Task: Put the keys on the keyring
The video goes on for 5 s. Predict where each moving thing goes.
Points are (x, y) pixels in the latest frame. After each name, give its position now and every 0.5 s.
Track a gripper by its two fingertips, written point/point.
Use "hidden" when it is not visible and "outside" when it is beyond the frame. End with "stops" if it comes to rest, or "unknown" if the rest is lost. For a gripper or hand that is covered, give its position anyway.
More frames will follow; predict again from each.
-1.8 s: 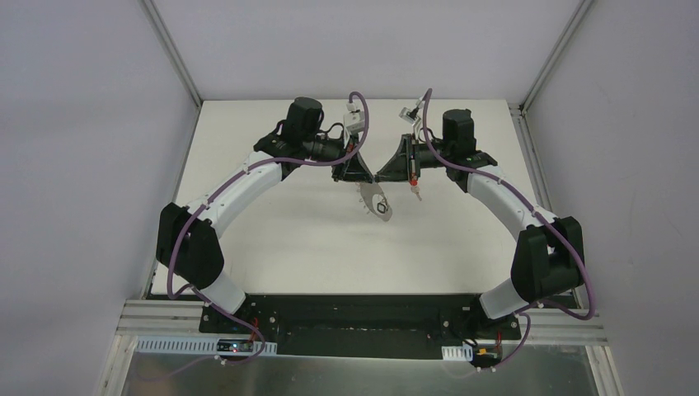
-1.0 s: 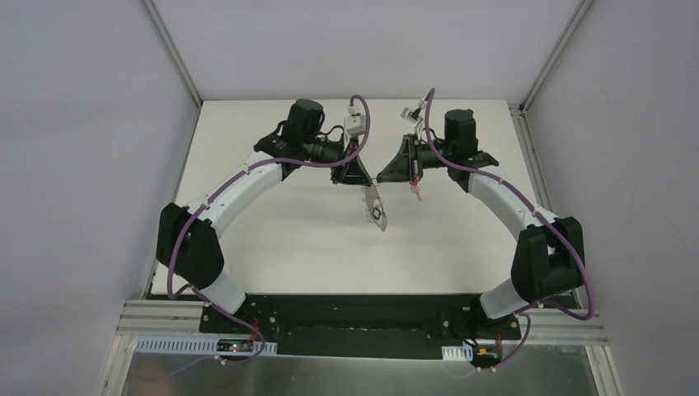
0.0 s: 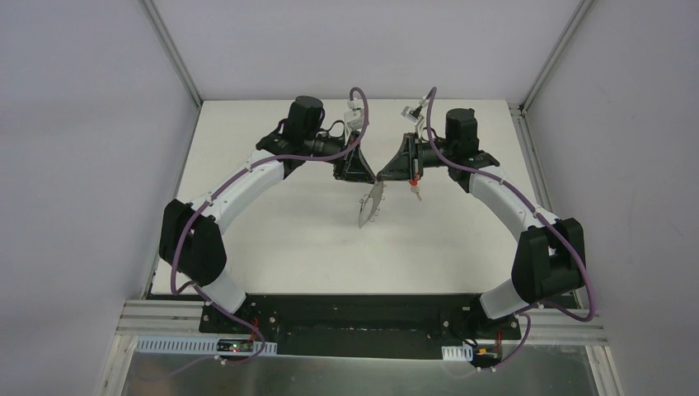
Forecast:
metal keyring plate: (371, 205) (370, 208) (369, 212) (368, 215) (370, 208) (374, 207) (377, 215) (374, 219) (370, 220) (369, 218) (379, 216)
key with black tag: (365, 203) (365, 206) (366, 209) (366, 212) (372, 212) (378, 215) (380, 221) (378, 222) (371, 222) (364, 219) (378, 216)
robot's left gripper: (377, 178)/(377, 179) (376, 180)/(376, 180) (368, 185)/(368, 185) (375, 186)/(375, 186) (378, 182)/(378, 182) (370, 177)/(370, 183) (366, 187)/(366, 194) (372, 195)/(372, 199) (373, 196)/(373, 196) (371, 197)/(371, 197) (381, 193)/(381, 193)
robot's right gripper: (377, 177)/(377, 177) (378, 177)/(378, 176) (381, 187)/(381, 182) (375, 192)/(375, 188) (376, 189)/(376, 189) (377, 189)/(377, 189) (375, 197)/(375, 197) (374, 196)/(374, 196) (374, 196)/(374, 196) (380, 191)/(381, 187) (381, 193)/(382, 186)

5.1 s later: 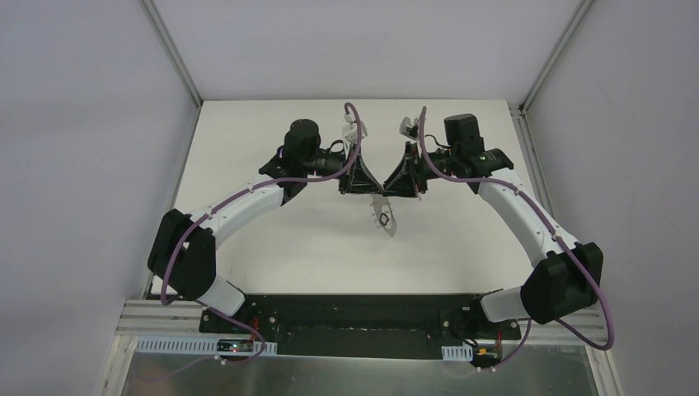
metal keyring plate: (383, 216) (381, 216) (379, 212) (380, 218) (390, 229) (412, 223) (437, 226) (446, 224) stops
key with black tag: (383, 216) (379, 217) (374, 212) (375, 219) (389, 233) (414, 227) (433, 225) (439, 220) (442, 227) stops
robot's left gripper: (383, 190)/(383, 190) (383, 188)/(383, 188) (383, 188)/(383, 188) (380, 190)/(381, 193) (361, 177)/(368, 191) (369, 172)/(382, 177) (412, 172)/(424, 171) (414, 169)/(423, 167) (411, 178)/(419, 177) (411, 182)/(417, 181) (412, 184)/(418, 183)
robot's right gripper: (383, 193)/(383, 187) (386, 187)/(386, 183) (385, 185)/(385, 185) (386, 194)/(386, 194) (394, 206)/(394, 206) (415, 204)/(415, 204) (453, 201)/(453, 201) (459, 205)/(459, 205) stops

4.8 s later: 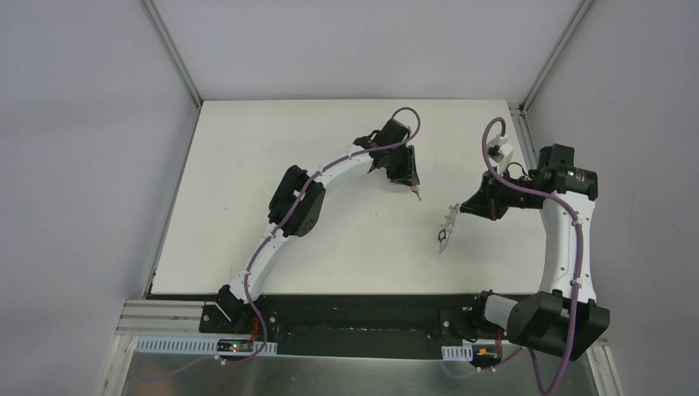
metal keyring plate: (448, 229) (448, 229) (448, 230) (446, 230) (443, 228) (419, 224) (400, 224) (383, 233) (370, 235) (373, 229) (376, 229)
key with red tag: (414, 186) (414, 186) (414, 186) (415, 187) (410, 188) (391, 181) (379, 194) (369, 199) (372, 206) stops
key with black tag: (443, 232) (442, 227) (441, 222) (441, 229) (438, 231) (416, 228) (395, 226) (377, 233) (366, 232) (369, 233) (376, 236)
robot's left gripper: (413, 184)/(419, 183) (412, 186)/(417, 185) (413, 186)/(417, 185) (415, 186)/(415, 185) (412, 191)/(412, 191) (392, 177)/(392, 177) (378, 185)/(378, 185) (372, 196)/(372, 196) (373, 199)/(373, 199) stops
robot's right gripper: (461, 208)/(461, 208) (461, 209)/(461, 209) (462, 210)/(462, 210) (461, 210)/(461, 210) (458, 206)/(458, 206) (428, 202)/(428, 202) (399, 201)/(399, 201) (385, 204)/(385, 204) (379, 208)/(379, 208) stops

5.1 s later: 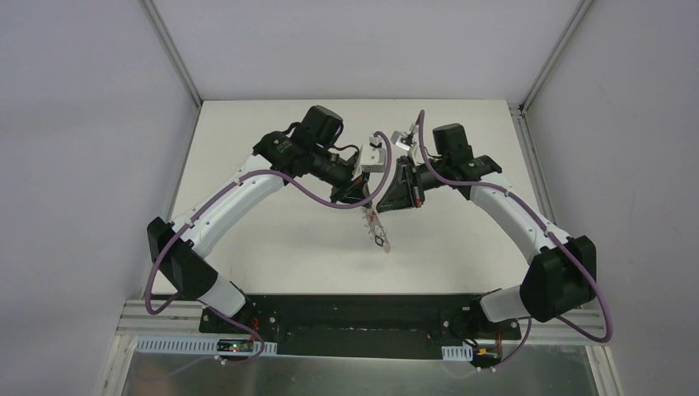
key with black tag: (378, 237) (376, 240) (371, 240) (370, 236) (372, 234) (384, 229) (383, 224) (377, 219) (374, 218) stops
robot's left gripper: (373, 205)/(373, 205) (373, 205)/(373, 205) (374, 205)/(374, 205) (374, 206)/(374, 206) (373, 209)/(373, 209) (375, 207)/(375, 207) (376, 201)/(376, 206) (373, 186)/(375, 192) (377, 187)/(378, 192) (379, 191)/(380, 194) (381, 192)/(381, 192)
robot's right gripper: (377, 209)/(377, 209) (377, 209)/(377, 209) (377, 209)/(377, 209) (380, 208)/(380, 208) (381, 205)/(381, 205) (380, 200)/(380, 200) (381, 194)/(381, 194) stops

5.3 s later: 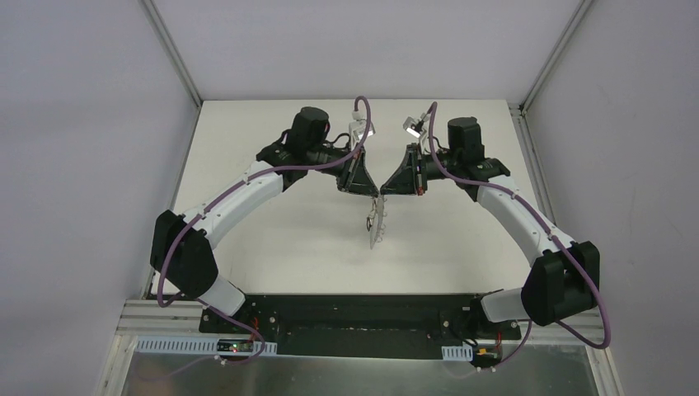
robot's right gripper: (381, 191)/(381, 191) (382, 196)/(382, 192) (377, 204)/(376, 198) (374, 200)/(374, 199) (374, 198)/(374, 198) (373, 189)/(373, 189) (375, 184)/(375, 184) (375, 193)/(375, 190) (373, 197)/(372, 192) (370, 197)/(369, 195) (371, 191)/(371, 191)

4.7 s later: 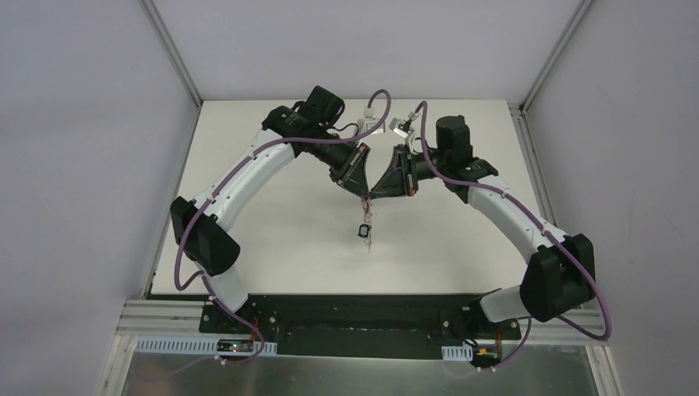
metal keyring plate: (368, 225) (371, 215) (372, 217) (367, 214) (364, 217) (368, 224) (369, 226) (373, 211) (369, 194) (374, 199) (376, 202)
key with red tag: (366, 210) (368, 207) (372, 204) (364, 204) (361, 211) (365, 213) (369, 214) (369, 196) (368, 180) (371, 183) (372, 187)
key with black tag: (364, 228) (364, 218) (371, 220) (366, 220) (366, 225) (366, 228) (371, 228) (371, 215) (357, 191) (364, 195) (372, 207)
robot's left gripper: (371, 196)/(371, 196) (371, 194)/(372, 195) (372, 192)/(372, 192) (366, 190)/(366, 190) (364, 204)/(364, 204) (366, 204)/(366, 204) (366, 203)/(366, 203) (360, 174)/(362, 177) (370, 165)/(373, 168) (368, 167)/(369, 172) (372, 176)/(372, 181)
robot's right gripper: (369, 195)/(369, 195) (372, 187)/(372, 187) (372, 186)/(372, 186) (376, 192)/(375, 190) (373, 194)/(371, 188) (368, 196)/(367, 193) (367, 195)/(367, 195) (373, 179)/(373, 179) (377, 168)/(377, 168) stops

